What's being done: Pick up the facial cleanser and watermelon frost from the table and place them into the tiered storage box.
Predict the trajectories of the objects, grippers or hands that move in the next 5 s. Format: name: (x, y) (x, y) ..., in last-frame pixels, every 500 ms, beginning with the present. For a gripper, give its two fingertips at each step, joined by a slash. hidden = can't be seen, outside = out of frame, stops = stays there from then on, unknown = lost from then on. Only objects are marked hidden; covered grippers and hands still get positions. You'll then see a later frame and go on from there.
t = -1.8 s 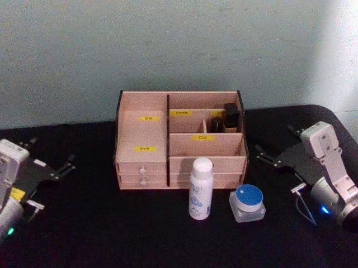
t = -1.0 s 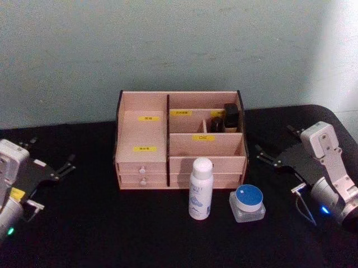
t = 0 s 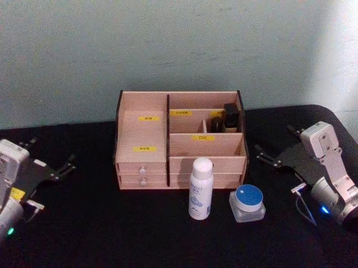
robot's right gripper: (259, 147)/(289, 128) (263, 145)/(294, 126) (258, 151)/(287, 127) (236, 190)/(257, 159) (218, 199)/(236, 170) (204, 198)/(221, 170) (194, 195)/(212, 168) (189, 196)/(207, 169) (189, 193)/(207, 168) (190, 193)/(207, 168) (193, 188)/(203, 172)

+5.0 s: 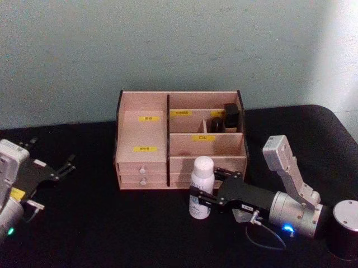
white spray bottle: (202, 188) (202, 187) (202, 167) (198, 131) (195, 109) (194, 99) (193, 100) (192, 104) (192, 107) (191, 109) (191, 111)
robot's right gripper: (193, 188)/(203, 172) (193, 188)/(203, 172) (193, 174)/(204, 158) (189, 126)/(202, 113) (183, 102)/(197, 90) (185, 95)/(199, 85) (184, 96)/(198, 86) (182, 101)/(197, 92) (182, 103)/(196, 94) (182, 108)/(196, 99) (182, 109)/(196, 100)

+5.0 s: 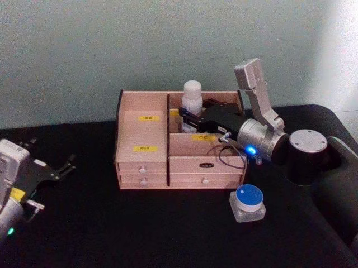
robot's right gripper: (182, 109)/(196, 100) (181, 110)/(197, 99) (178, 113)/(201, 97) (180, 105)/(204, 88) (199, 107)/(223, 87) (226, 138)/(250, 116) (241, 170)/(264, 149) (244, 196)/(266, 174) (245, 208)/(266, 186) (244, 212)/(264, 190) (243, 209)/(263, 187)

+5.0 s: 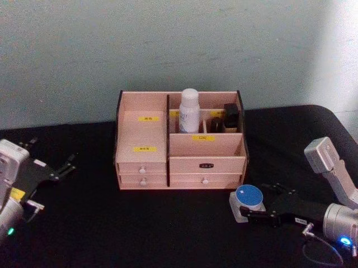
clear jar with blue lid: (247, 204) (247, 204) (247, 204) (247, 204) (247, 204) (247, 204) (247, 204) (249, 202) (248, 202) (243, 200) (229, 192)
robot's right gripper: (243, 209)/(263, 187) (241, 208)/(261, 187) (239, 206)/(259, 185) (239, 205)/(260, 184) (239, 205)/(259, 184) (239, 205)/(259, 184) (239, 205)/(259, 184) (241, 202)/(256, 187) (241, 202)/(256, 187) (238, 202)/(252, 186) (225, 195)/(237, 176)

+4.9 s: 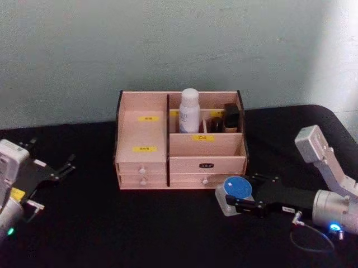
clear jar with blue lid: (234, 196) (208, 178) (183, 160) (164, 146) (153, 137) (150, 132) (148, 131) (148, 133) stops
robot's right gripper: (229, 197)/(242, 179) (203, 182)/(214, 162) (178, 163)/(189, 142) (156, 147)/(168, 128) (147, 137)/(160, 120) (143, 132)/(156, 115) (141, 132)/(154, 116) (141, 132)/(154, 116) (139, 135)/(157, 113) (141, 129)/(160, 107) (164, 145)/(182, 119)

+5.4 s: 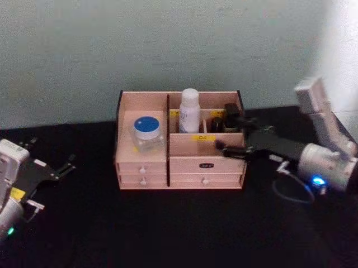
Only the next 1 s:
robot's right gripper: (219, 142)/(240, 120) (276, 110)/(309, 97) (266, 129)/(298, 115)

